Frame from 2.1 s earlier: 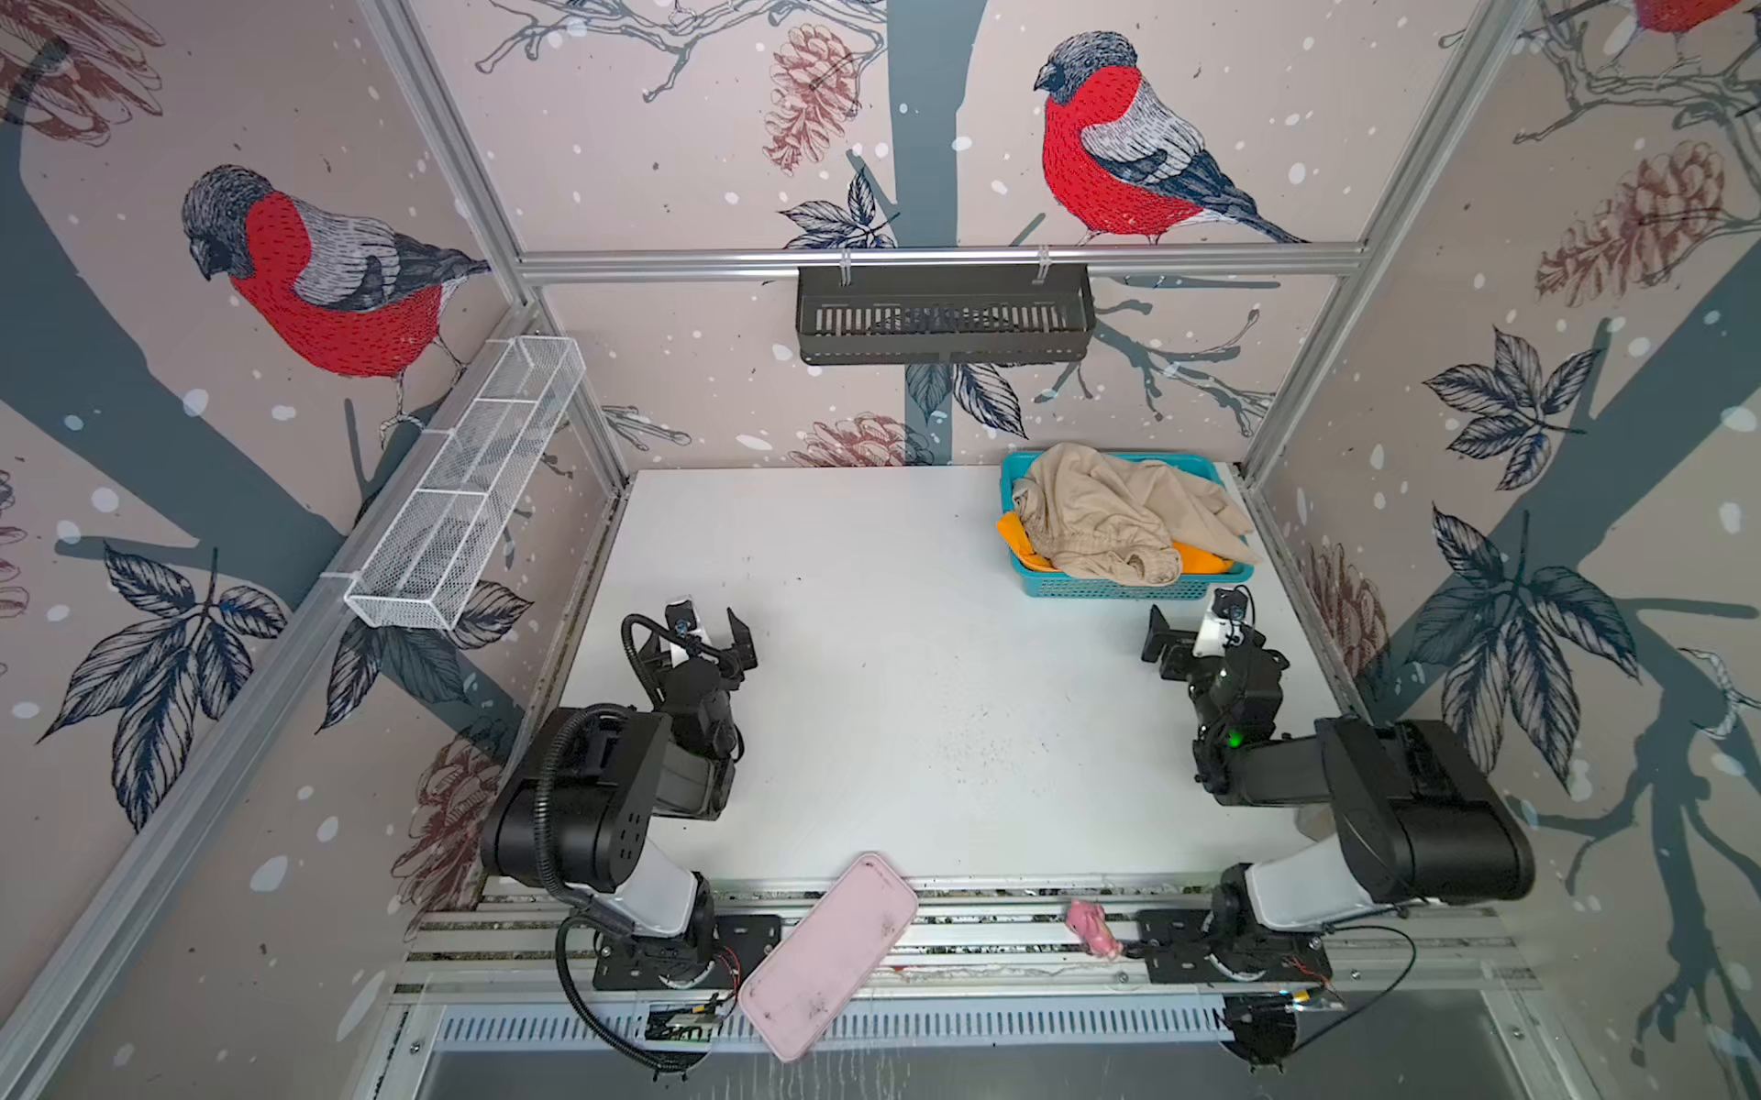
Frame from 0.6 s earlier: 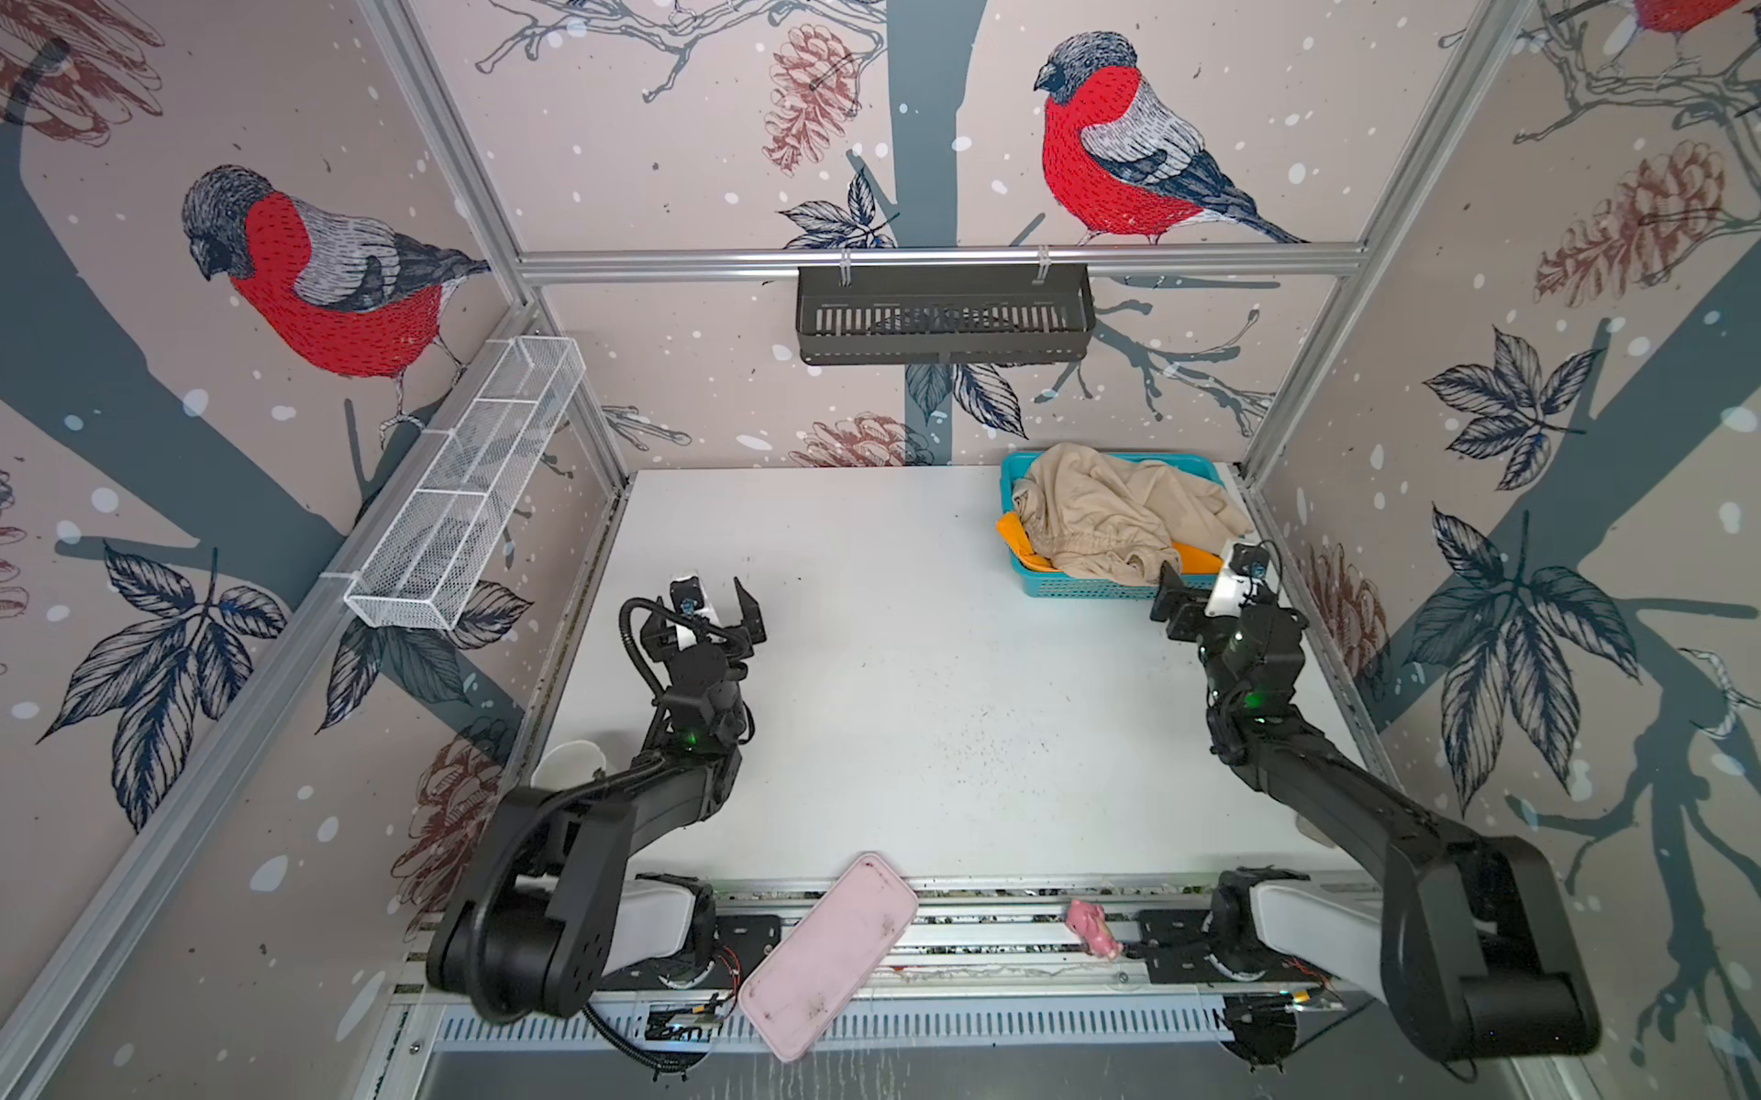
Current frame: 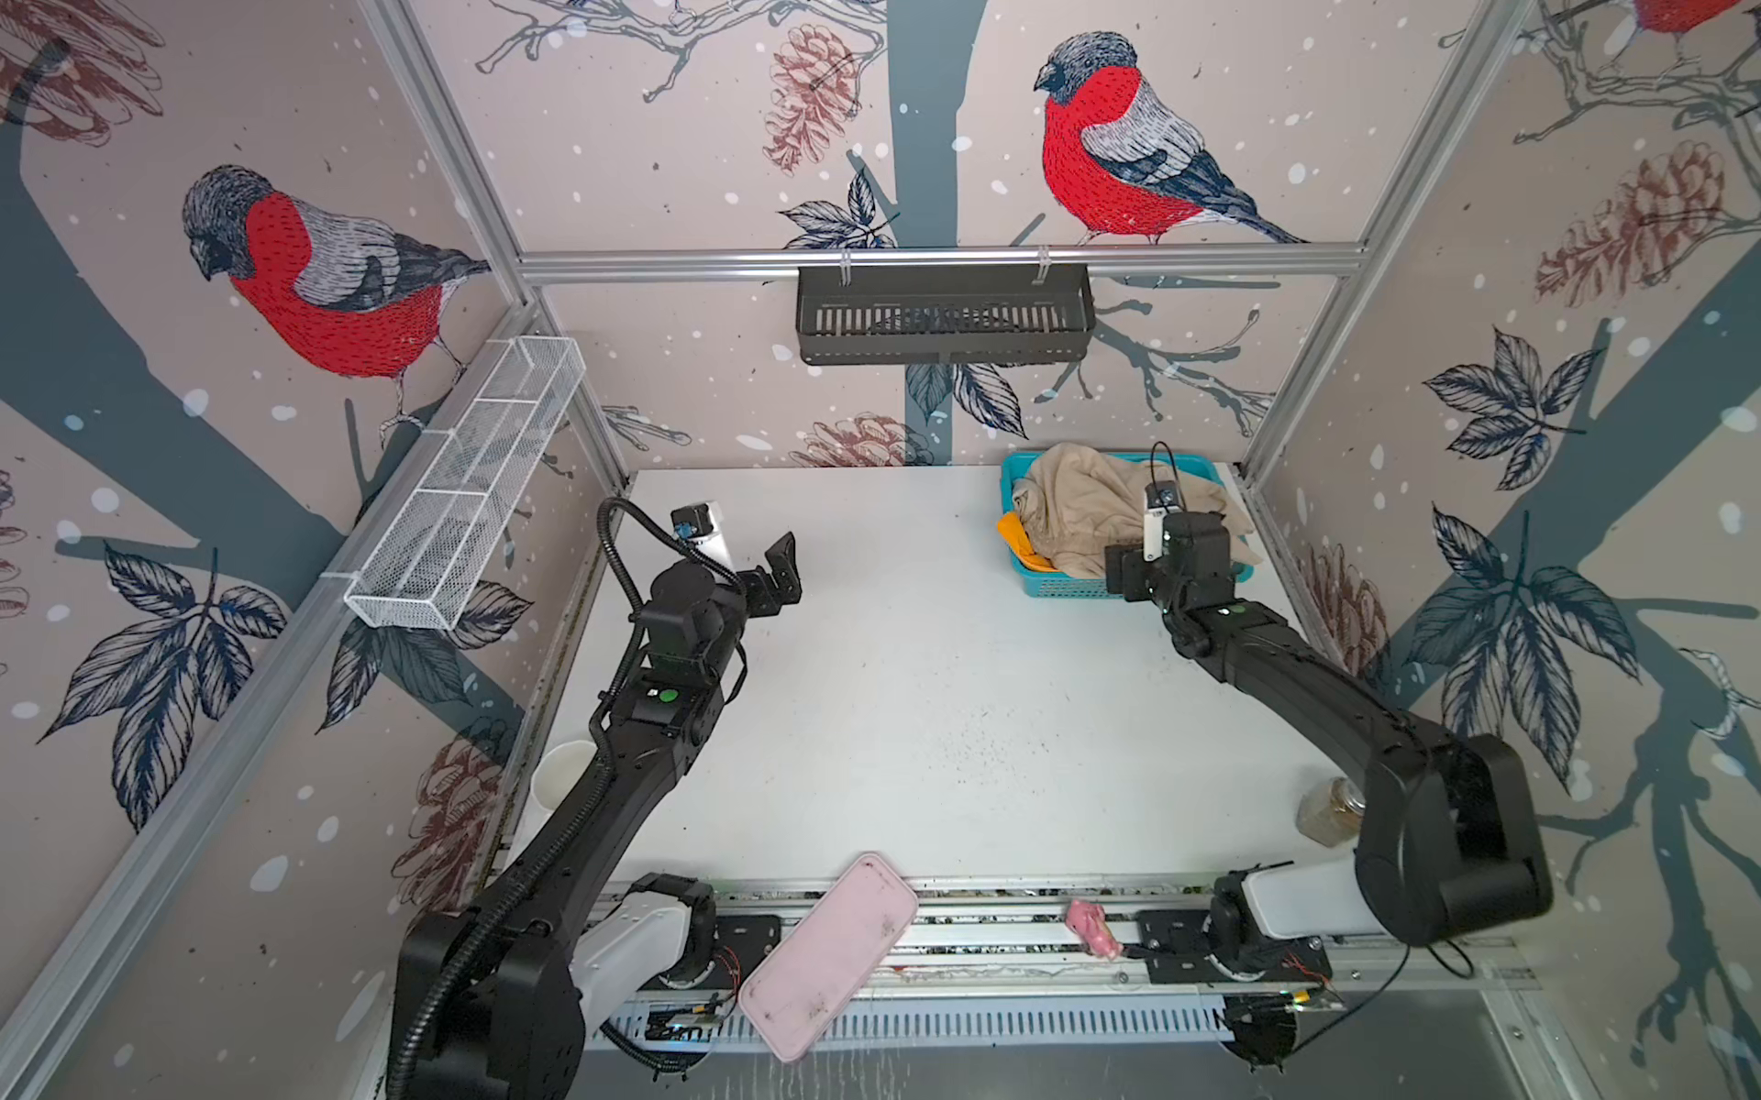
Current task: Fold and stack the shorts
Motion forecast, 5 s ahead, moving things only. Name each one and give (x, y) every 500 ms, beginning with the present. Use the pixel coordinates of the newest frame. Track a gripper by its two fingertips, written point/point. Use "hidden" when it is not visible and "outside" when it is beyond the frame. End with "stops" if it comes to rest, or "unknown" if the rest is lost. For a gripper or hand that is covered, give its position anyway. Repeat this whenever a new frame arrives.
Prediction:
beige shorts: (1123, 514) (1115, 510) (1084, 521) (1019, 557) (1008, 595) (1034, 613) (1036, 615) (1003, 595) (939, 560) (889, 575) (888, 598)
robot's left gripper: (723, 545)/(789, 536) (737, 557)/(801, 550) (752, 541)/(816, 539) (739, 524)/(809, 532) (829, 558)/(883, 589) (909, 558)/(954, 605) (955, 545)/(980, 577) (940, 506)/(944, 509) (808, 446)/(813, 447) (724, 444)/(730, 445) (715, 485)/(721, 485)
robot's right gripper: (1114, 544)/(1176, 539) (1141, 536)/(1148, 536) (1122, 428)/(1124, 427) (973, 445)/(975, 443) (1052, 479)/(1053, 478) (1075, 494)/(1076, 492) (1075, 502)/(1076, 501) (1068, 481)/(1069, 480) (1005, 474)/(1006, 472) (1000, 492)/(1001, 489) (967, 506)/(968, 504)

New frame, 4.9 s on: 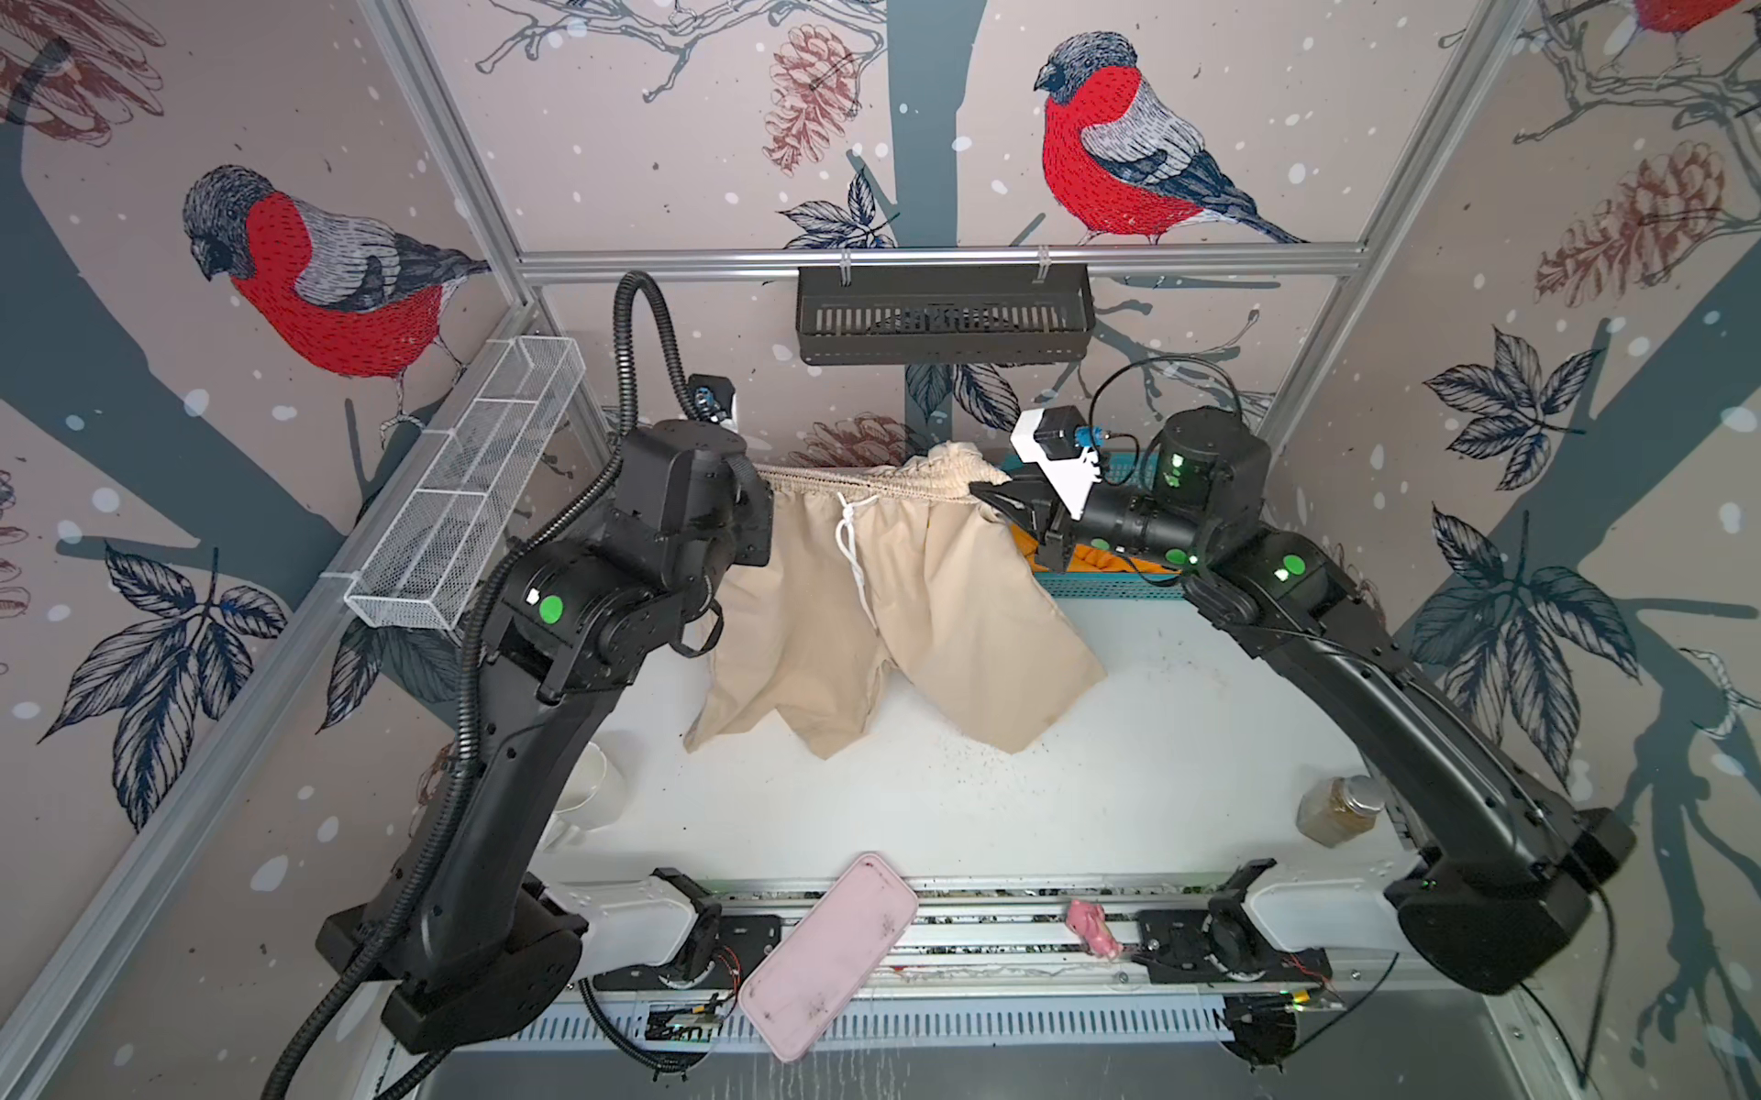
beige shorts: (889, 597) (886, 604) (863, 620) (843, 631) stops
orange shorts: (1114, 531) (1114, 531) (1114, 531) (1113, 531) (1108, 531) (1101, 532) (1093, 536) (1098, 536) (1120, 551) (1150, 563) (1178, 553)
teal plastic basket: (1125, 522) (1125, 522) (1125, 522) (1125, 522) (1125, 522) (1124, 524) (1117, 528) (1119, 528) (1136, 544) (1166, 558) (1197, 551)
robot's left gripper: (725, 482)/(731, 483) (705, 495)/(711, 495) (720, 498)/(724, 498) (705, 497)/(756, 498) (743, 525)/(804, 520) (775, 565)/(835, 559) (775, 571)/(835, 564) (781, 570)/(841, 565) (779, 561)/(839, 557) (776, 571)/(838, 567) (822, 652)/(879, 649)
robot's right gripper: (968, 501)/(969, 498) (971, 519)/(972, 517) (913, 484)/(914, 482) (891, 496)/(921, 462) (1048, 567)/(1091, 538) (1066, 562)/(1108, 535) (1067, 574)/(1110, 545) (1063, 601)/(1103, 570) (1061, 598)/(1088, 576) (1064, 580)/(1072, 576) (1099, 517)/(1106, 515)

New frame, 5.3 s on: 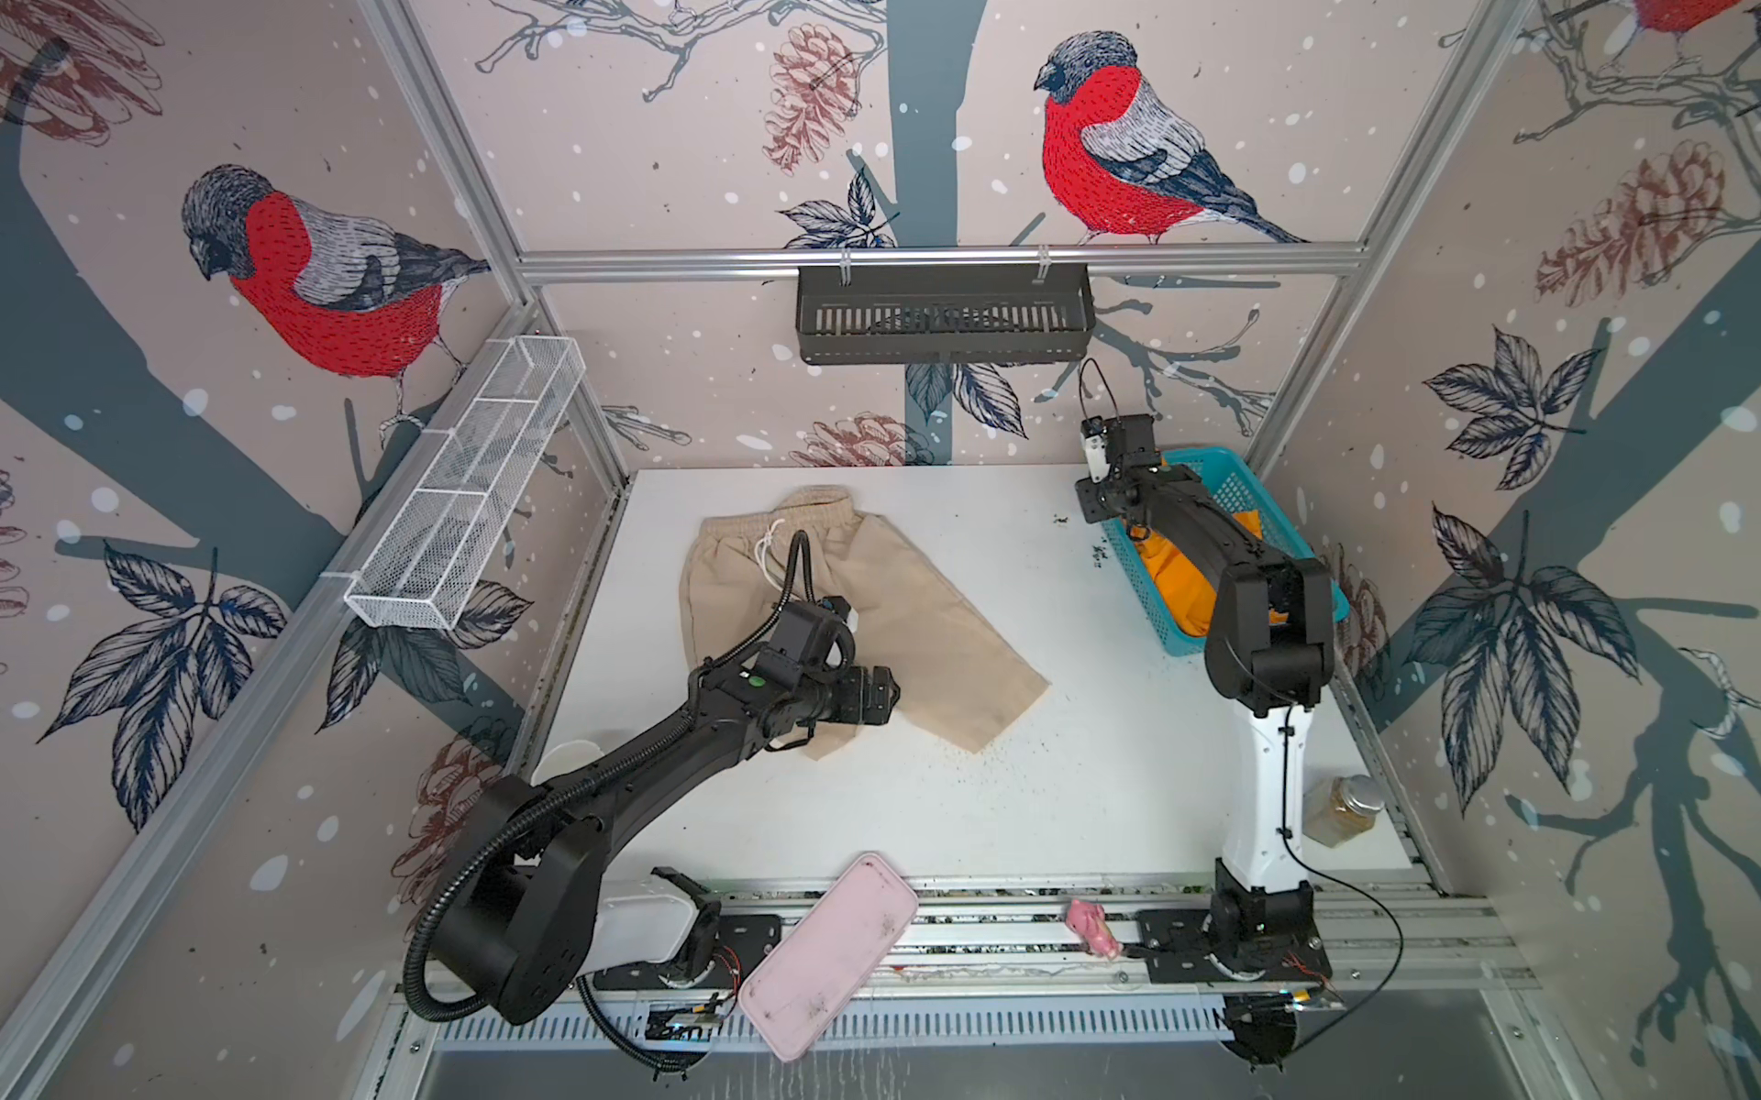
beige shorts: (839, 627) (839, 627) (839, 627) (839, 627) (854, 635) (878, 649) (889, 660) (889, 660) (889, 660) (889, 660) (876, 640)
robot's left gripper: (837, 691)/(896, 694) (824, 743)/(887, 746) (826, 749)/(890, 755) (817, 751)/(883, 759) (865, 743)/(868, 744) (971, 740)/(973, 740) (907, 612)/(967, 618) (741, 591)/(802, 572) (796, 533)/(850, 531) (850, 549)/(894, 565) (805, 524)/(854, 530)
robot's right gripper: (1090, 491)/(1117, 484) (1033, 536)/(1075, 524) (1025, 670)/(1062, 659) (1019, 670)/(1036, 665) (1037, 659)/(1037, 659) (1064, 633)/(1064, 633) (1050, 606)/(1083, 601) (908, 581)/(939, 563) (938, 573)/(971, 560) (1001, 661)/(1035, 651) (1010, 696)/(1046, 686)

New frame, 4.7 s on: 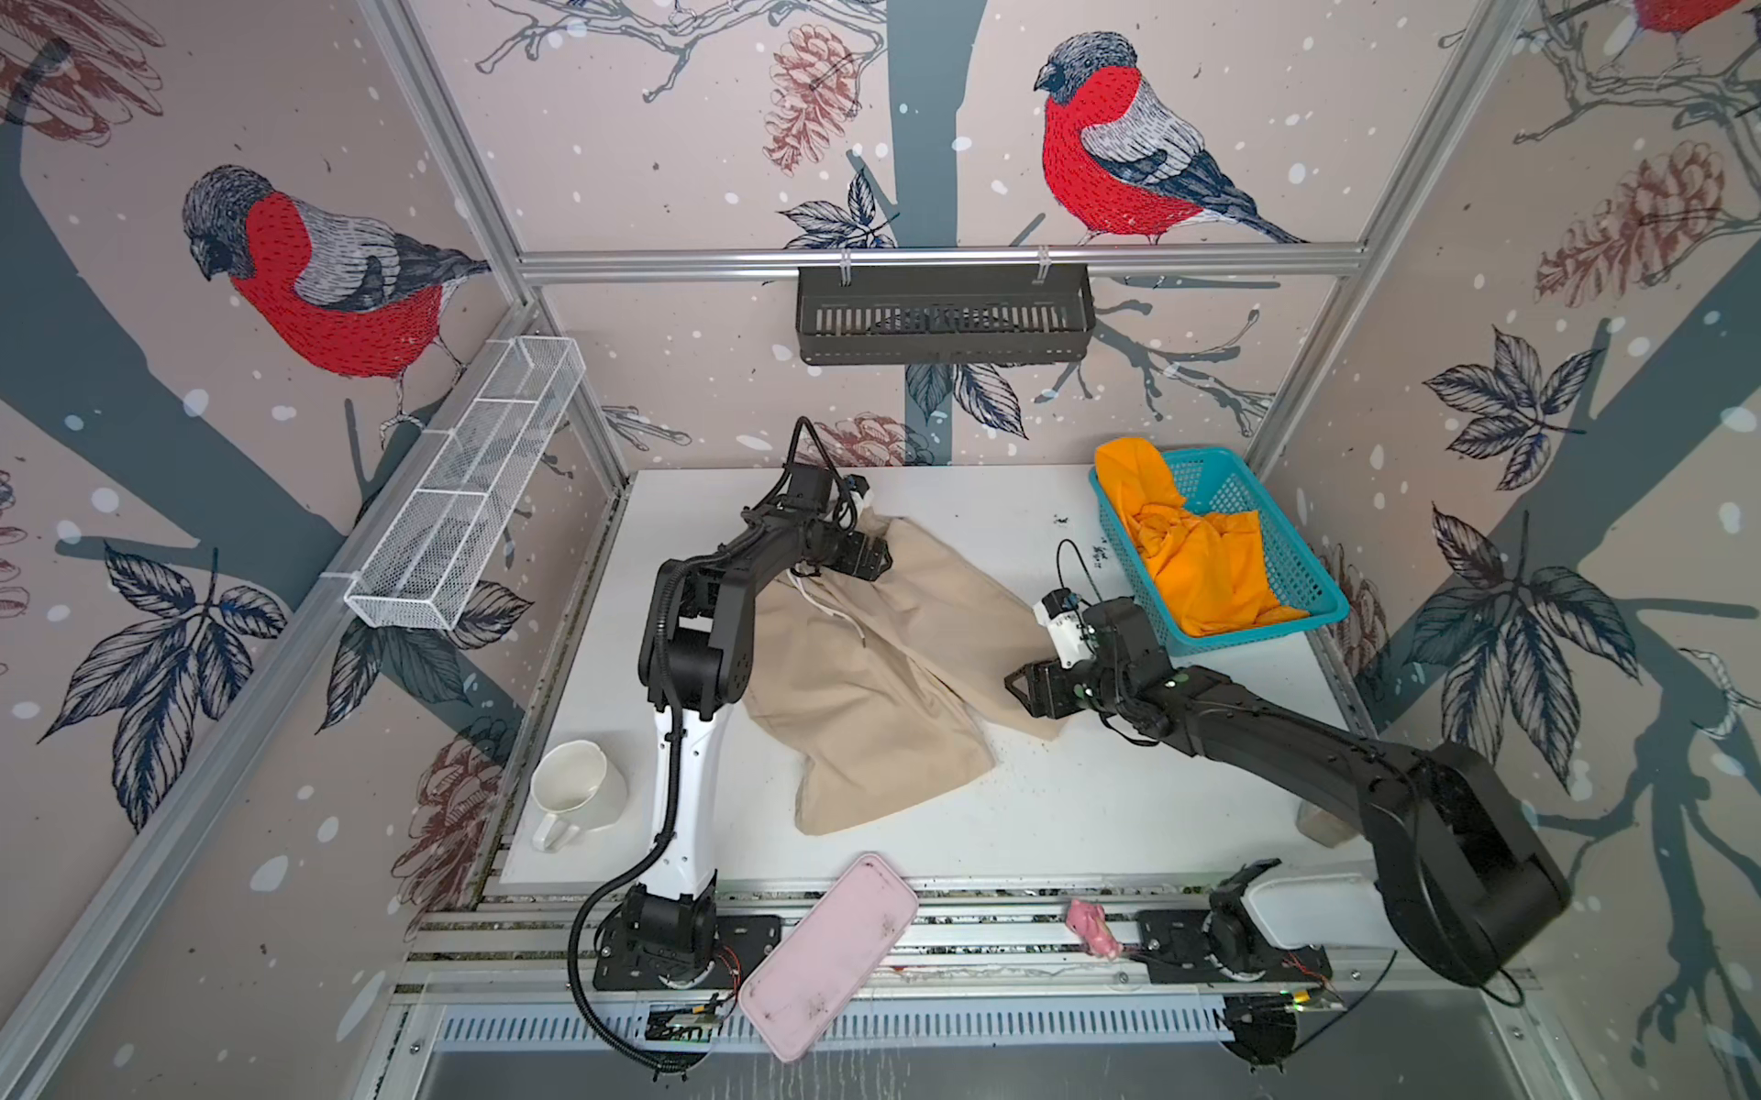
beige shorts: (889, 660) (867, 627) (861, 624) (880, 597) stops
robot's left gripper: (844, 548)/(889, 562) (790, 508)/(841, 508) (760, 536)/(816, 526) (728, 574)/(786, 558) (703, 561)/(760, 540) (692, 584)/(746, 560) (721, 593)/(740, 585) (703, 598)/(718, 590) (676, 579)/(731, 548) (714, 548)/(767, 533) (721, 577)/(758, 566)
robot's right gripper: (1005, 679)/(1039, 669) (998, 698)/(1036, 686) (961, 688)/(978, 681) (983, 609)/(1015, 599) (953, 734)/(997, 703) (940, 757)/(975, 732) (973, 742)/(976, 739) (990, 726)/(1007, 712) (1027, 665)/(1070, 658) (1016, 620)/(1052, 621) (1015, 612)/(1016, 612)

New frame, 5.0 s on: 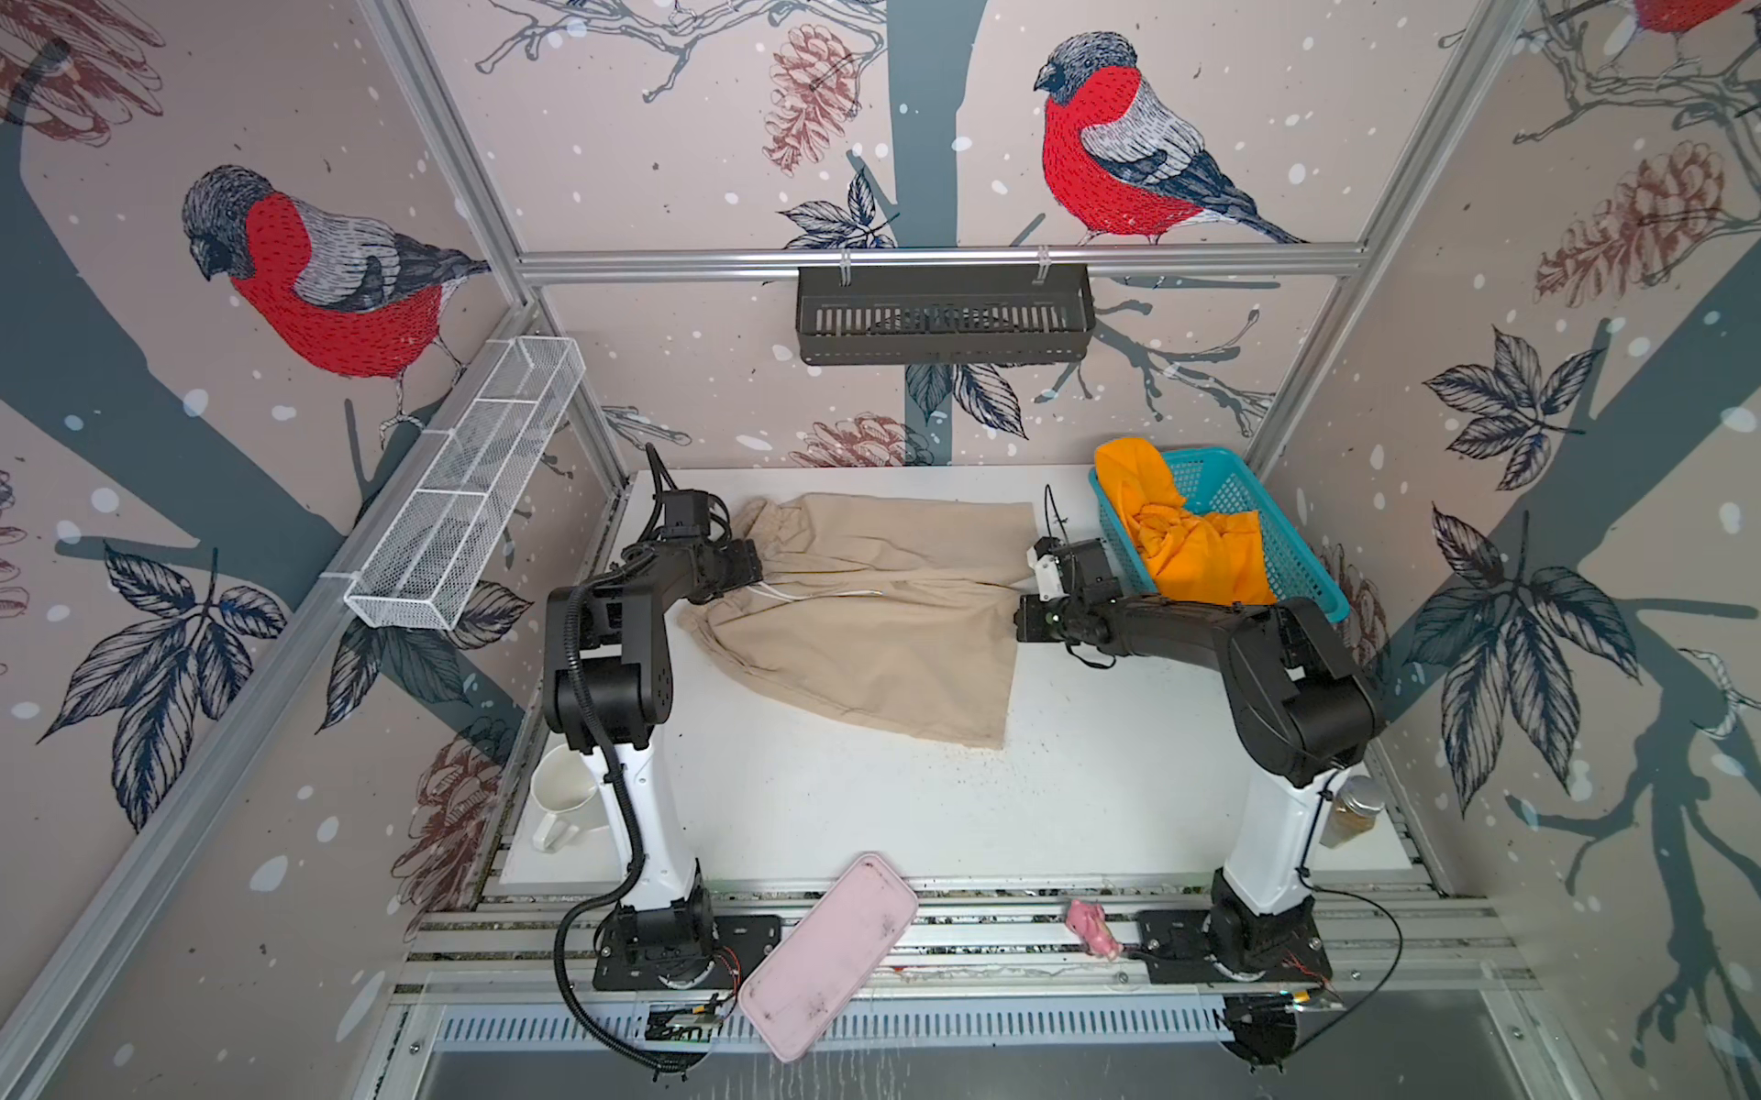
robot's left gripper: (721, 577)/(758, 566) (709, 621)/(742, 602) (725, 564)/(777, 547) (734, 550)/(779, 535) (745, 549)/(748, 548) (711, 557)/(761, 532) (679, 640)/(731, 599) (686, 704)/(733, 656) (699, 700)/(740, 653) (722, 676)/(725, 673) (728, 629)/(731, 627)
robot's right gripper: (1015, 612)/(1016, 612) (1020, 589)/(1044, 589) (1025, 664)/(1066, 665) (1022, 707)/(1058, 711) (1056, 711)/(1056, 711) (1041, 718)/(1066, 722) (1028, 750)/(1059, 758) (1012, 728)/(1040, 745) (1007, 725)/(1028, 738) (1022, 706)/(1022, 706) (1045, 679)/(1045, 679)

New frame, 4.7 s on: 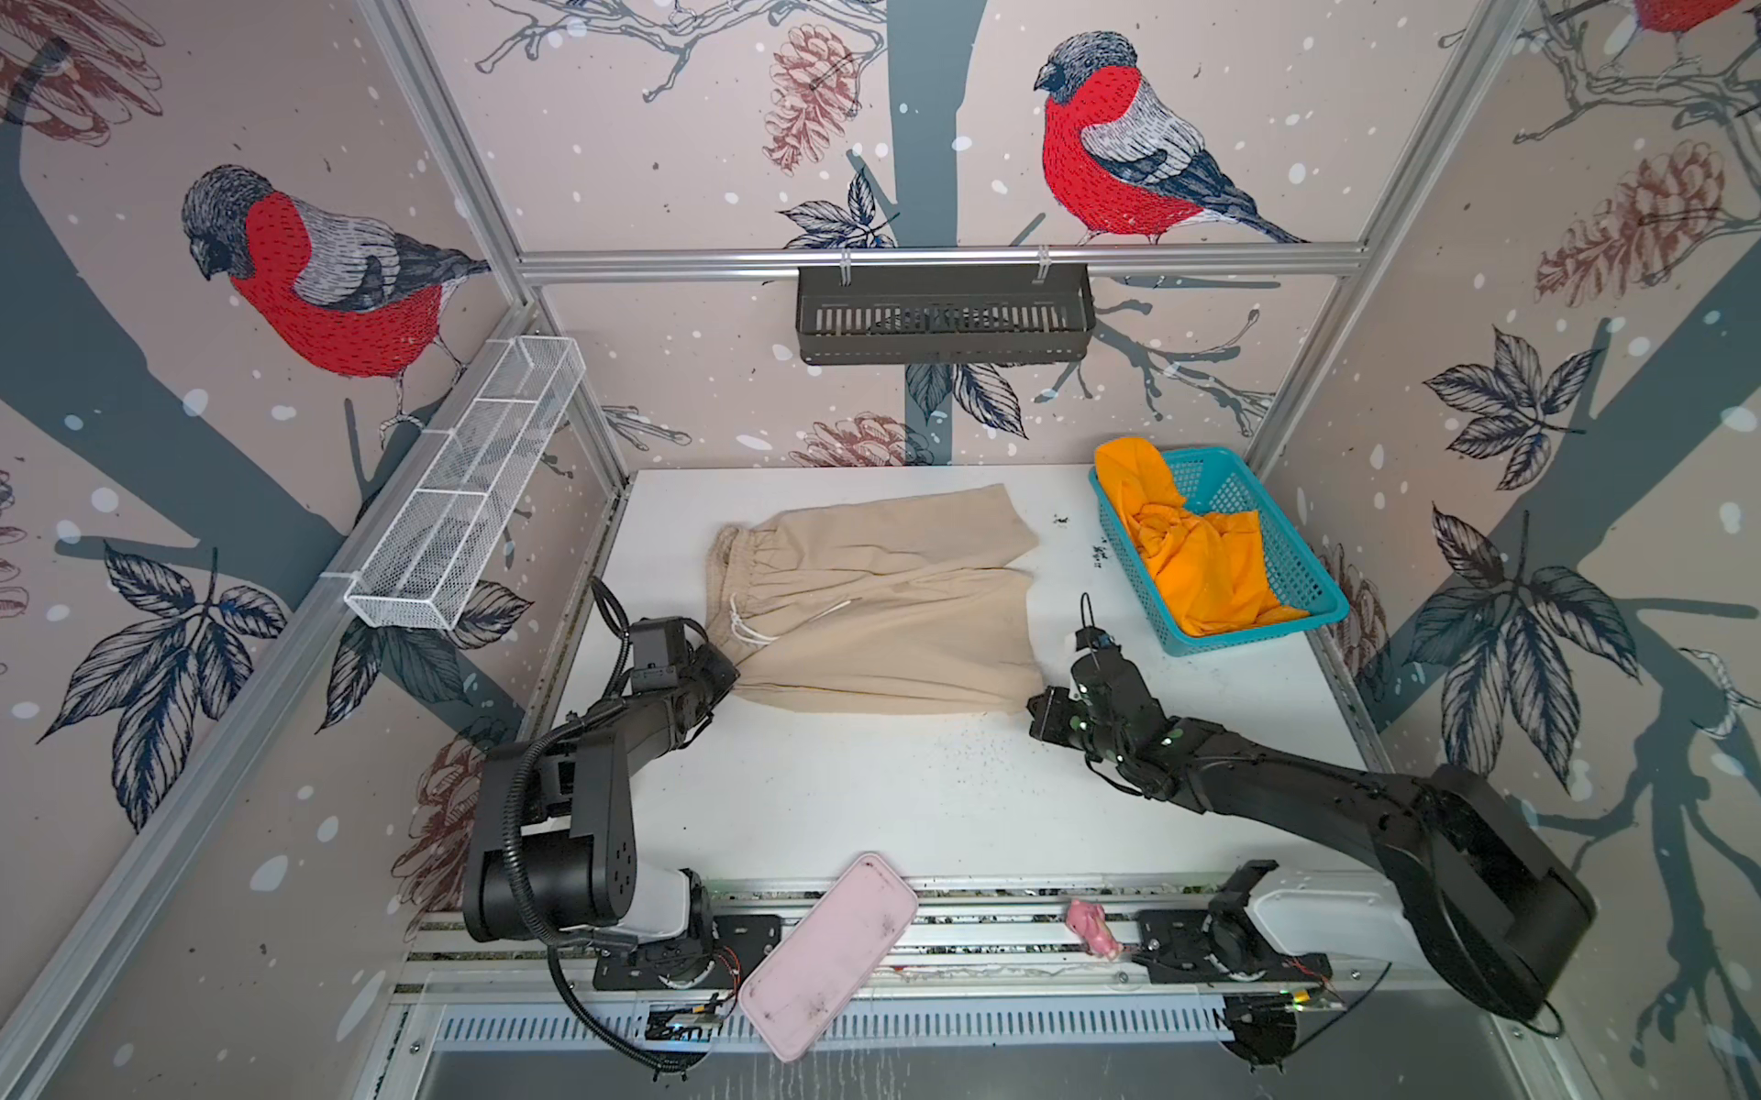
beige shorts: (880, 605) (887, 608) (893, 611) (892, 611) (880, 605) (891, 597) (894, 619) (870, 635) (856, 635) stops
robot's left gripper: (722, 672)/(723, 670) (718, 621)/(723, 619) (711, 647)/(720, 644) (703, 660)/(714, 658) (707, 622)/(709, 622) (688, 629)/(691, 628) (682, 652)/(685, 651) (696, 669)/(698, 669) (648, 662)/(695, 650) (625, 589)/(693, 562) (632, 607)/(698, 577)
robot's right gripper: (1028, 700)/(1028, 700) (1056, 661)/(1056, 661) (1075, 648)/(1075, 648) (1048, 577)/(1048, 577) (1020, 520)/(1020, 520) (1047, 569)/(1048, 569) (1061, 579)/(1061, 579) (1007, 523)/(1007, 523) (987, 526)/(1016, 514) (1002, 602)/(1045, 591) (1012, 631)/(1021, 630)

